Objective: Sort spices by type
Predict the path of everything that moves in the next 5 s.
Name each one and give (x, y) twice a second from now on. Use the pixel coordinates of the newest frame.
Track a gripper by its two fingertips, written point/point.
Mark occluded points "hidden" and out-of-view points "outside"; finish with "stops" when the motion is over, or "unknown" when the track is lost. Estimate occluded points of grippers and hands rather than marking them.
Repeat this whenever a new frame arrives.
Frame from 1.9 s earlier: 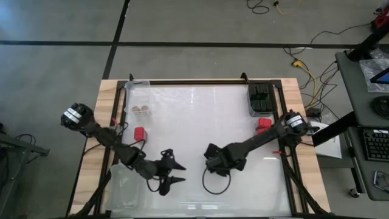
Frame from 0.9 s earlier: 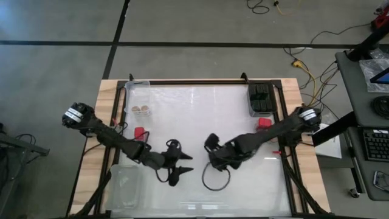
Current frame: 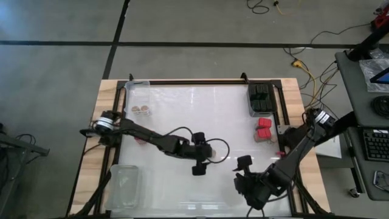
small tan-lidded spice jar: (211, 155) (211, 155) (211, 155) (211, 155) (211, 155) (211, 154) (202, 146) (175, 128) (141, 113) (136, 105) (138, 98)
robot's left gripper: (210, 148)/(211, 162) (213, 147)/(212, 161) (216, 145)/(216, 159) (215, 146)/(216, 157) (215, 147)/(215, 158) (214, 148)/(215, 156) (213, 147)/(213, 154) (170, 122)/(171, 130) (137, 106)/(140, 113) (136, 102)/(139, 107) (140, 92)/(144, 96)
robot's right gripper: (237, 186)/(234, 171) (237, 187)/(236, 173) (237, 189)/(235, 174) (237, 189)/(236, 175) (237, 190)/(236, 176) (237, 189)/(236, 176) (237, 189)/(236, 177) (234, 188)/(235, 176) (225, 181)/(227, 171) (221, 180)/(222, 168) (219, 180)/(220, 169)

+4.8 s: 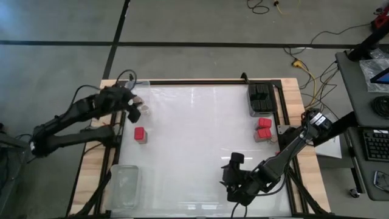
small tan-lidded spice jar: (138, 102) (137, 91) hidden hidden hidden hidden hidden hidden (146, 104) stops
robot's left gripper: (138, 97)/(142, 102) (138, 91)/(142, 94) (141, 92)/(146, 94) (141, 96)/(146, 98) (142, 98)/(147, 100) (143, 99)/(148, 101) (144, 99)/(149, 101) (143, 96)/(150, 99) (138, 94)/(144, 96) stops
robot's right gripper: (220, 181)/(221, 168) (219, 183)/(220, 171) (219, 184)/(220, 171) (219, 184)/(221, 172) (220, 185)/(221, 173) (220, 185)/(221, 172) (220, 186)/(221, 171) (220, 185)/(221, 172) (220, 185)/(221, 171) (220, 186)/(221, 173) (222, 189)/(223, 175)

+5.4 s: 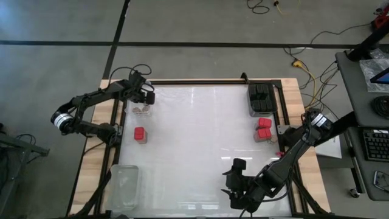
robot's left gripper: (144, 99)/(144, 99) (141, 91)/(141, 91) (164, 101)/(165, 101) (182, 111)/(183, 118) (197, 135)/(195, 144) (203, 138)/(202, 147) (209, 136)/(210, 144) (239, 124)/(241, 132) (253, 120)/(255, 128) (252, 122)/(253, 131) (248, 132)/(249, 140)
robot's right gripper: (222, 189)/(223, 175) (222, 187)/(222, 172) (219, 171)/(219, 158) (228, 170)/(228, 156) (237, 185)/(236, 171) (254, 184)/(254, 168) (266, 172)/(266, 157) (264, 156)/(264, 141) (271, 161)/(271, 146) (275, 157)/(275, 142) (270, 148)/(274, 134)

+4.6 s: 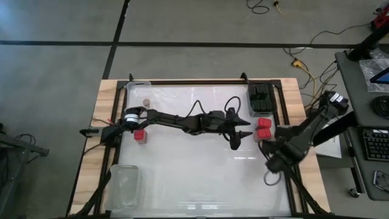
red-lidded spice container: (263, 135) (263, 135) hidden hidden hidden (248, 137) (247, 139) stops
robot's left gripper: (251, 124)/(253, 133) (248, 137)/(249, 146) (242, 158)/(241, 166) (231, 159)/(230, 166) (230, 167)/(229, 175) (226, 176)/(224, 184) stops
robot's right gripper: (275, 155)/(277, 141) (270, 147)/(274, 133) (270, 146)/(274, 133) (257, 151)/(261, 138) (270, 147)/(274, 134) (271, 144)/(275, 131) (273, 142)/(275, 131) (269, 142)/(273, 132) (271, 140)/(275, 129) (269, 139)/(273, 130) (257, 135)/(262, 125)

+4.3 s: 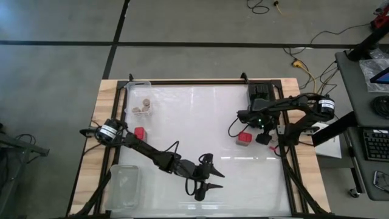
robot's left gripper: (225, 178)/(223, 187) (225, 178)/(223, 187) (227, 178)/(225, 187) (227, 178)/(225, 187) (227, 178)/(225, 187) (226, 181)/(224, 190) (222, 180)/(221, 190) (221, 179)/(219, 188) (219, 184)/(218, 193) stops
robot's right gripper: (271, 139)/(275, 130) (265, 137)/(269, 127) (252, 134)/(256, 125) (266, 141)/(270, 130) (271, 141)/(273, 131) (273, 142)/(275, 134) (274, 140)/(275, 134) (271, 136)/(272, 131) (261, 134)/(263, 131) (262, 134)/(263, 130) (274, 143)/(276, 132)

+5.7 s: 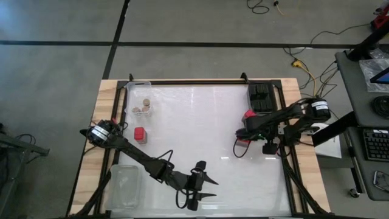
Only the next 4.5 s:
robot's left gripper: (219, 186)/(217, 195) (218, 186)/(217, 195) (218, 186)/(217, 195) (218, 186)/(217, 195) (218, 186)/(217, 195) (218, 186)/(217, 195) (218, 187)/(216, 197) (218, 189)/(216, 198) (216, 194)/(213, 203) (203, 214)/outside
robot's right gripper: (277, 145)/(277, 133) (276, 145)/(276, 135) (273, 143)/(274, 136) (274, 145)/(274, 137) (269, 151)/(272, 140) (270, 150)/(277, 140) (270, 151)/(277, 143) (262, 160)/(269, 151) (257, 159)/(267, 150) (257, 151)/(267, 147)

